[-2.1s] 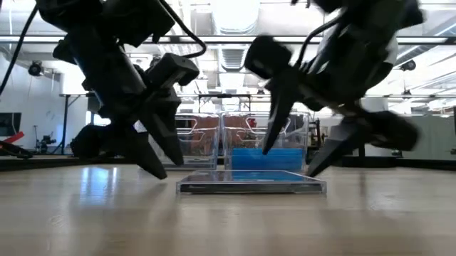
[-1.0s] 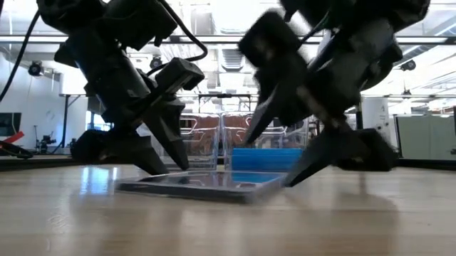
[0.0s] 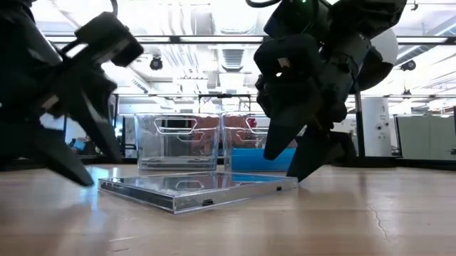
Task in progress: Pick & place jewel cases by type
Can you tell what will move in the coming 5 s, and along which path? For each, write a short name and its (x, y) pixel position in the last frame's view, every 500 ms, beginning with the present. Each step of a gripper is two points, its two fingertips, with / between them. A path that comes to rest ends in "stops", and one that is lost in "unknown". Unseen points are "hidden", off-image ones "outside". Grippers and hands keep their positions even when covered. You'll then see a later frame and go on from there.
clear jewel case with black tray: (197, 188) (195, 185) (188, 178) (177, 152) (181, 130) (191, 151) (202, 183) (183, 174) (157, 155) (130, 136) (154, 114)
left gripper: (90, 184)/(120, 161) (107, 193)/(137, 170) (100, 188)/(133, 169) (100, 185)/(133, 165) (113, 184)/(139, 161) (107, 187)/(133, 165) (96, 191)/(122, 171) (90, 190)/(116, 171) (85, 187)/(110, 169) (80, 185)/(104, 167) (88, 191)/(118, 175)
right gripper: (291, 181)/(269, 158) (288, 170)/(266, 143) (287, 145)/(259, 106) (267, 104)/(251, 65) (247, 61)/(243, 22) (261, 104)/(246, 67) (283, 167)/(252, 136) (268, 152)/(246, 114) (244, 117)/(236, 69) (219, 82)/(227, 25) (150, 3)/(164, 0)

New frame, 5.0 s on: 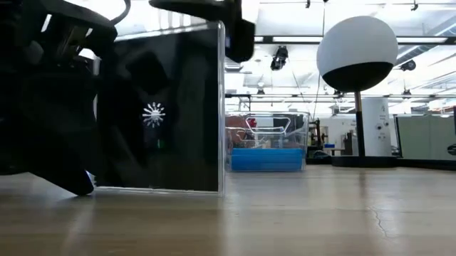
clear jewel case with black tray: (154, 114) (145, 114) (135, 114) (146, 134) (185, 186) (185, 186) (174, 188) (152, 164) (130, 141) (126, 136) (127, 137)
left gripper: (88, 191)/(118, 175) (83, 192)/(107, 174) (77, 192)/(97, 173) (74, 193)/(90, 173) (74, 193)/(87, 173) (75, 193)/(89, 172) (76, 193)/(94, 172) (58, 194)/(76, 173) (41, 195)/(57, 175) (38, 195)/(52, 175) (40, 196)/(51, 175)
right gripper: (150, 3)/(164, 0) (156, 12)/(165, 0) (163, 20)/(167, 0) (187, 54)/(176, 27) (234, 126)/(197, 95) (254, 174)/(219, 161) (239, 176)/(207, 150) (218, 129)/(184, 93) (198, 81)/(162, 36) (183, 89)/(144, 42) (170, 110)/(128, 65)

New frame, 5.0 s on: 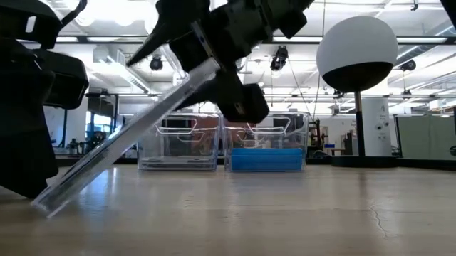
clear jewel case with black tray: (127, 137) (120, 124) (125, 129) (139, 130) (154, 131) (169, 132) (177, 156) stops
left gripper: (40, 196)/(51, 175) (53, 192)/(64, 179) (63, 182)/(72, 172) outside outside outside outside (111, 3)/(107, 0) (155, 31)/(154, 12) (138, 25)/(131, 5) (122, 20)/(112, 0)
right gripper: (170, 110)/(128, 65) (152, 102)/(137, 78) (156, 106)/(147, 95) (169, 108)/(158, 100) (183, 111)/(170, 106) (196, 113)/(181, 112) (229, 92)/(208, 84) (231, 1)/(214, 0) (288, 9)/(278, 0) (331, 4)/(329, 0) (365, 7)/(370, 6)

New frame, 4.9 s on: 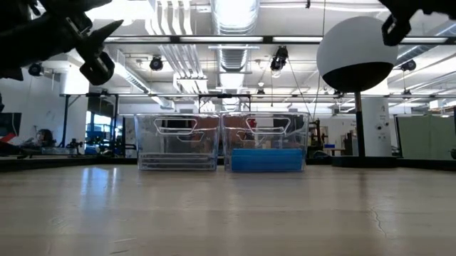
left gripper: (123, 21)/(113, 0) (118, 20)/(108, 0) (113, 21)/(103, 2) (111, 31)/(99, 11) (112, 49)/(102, 30) (115, 66)/(109, 49) stops
right gripper: (365, 0)/(370, 0) (365, 36)/(370, 29) (365, 64)/(371, 51) (364, 60)/(372, 46) (363, 57)/(373, 43) (363, 57)/(373, 43) (356, 63)/(361, 51) (354, 61)/(359, 48) (359, 57)/(369, 46) (413, 9)/(422, 10) (413, 9)/(420, 11)

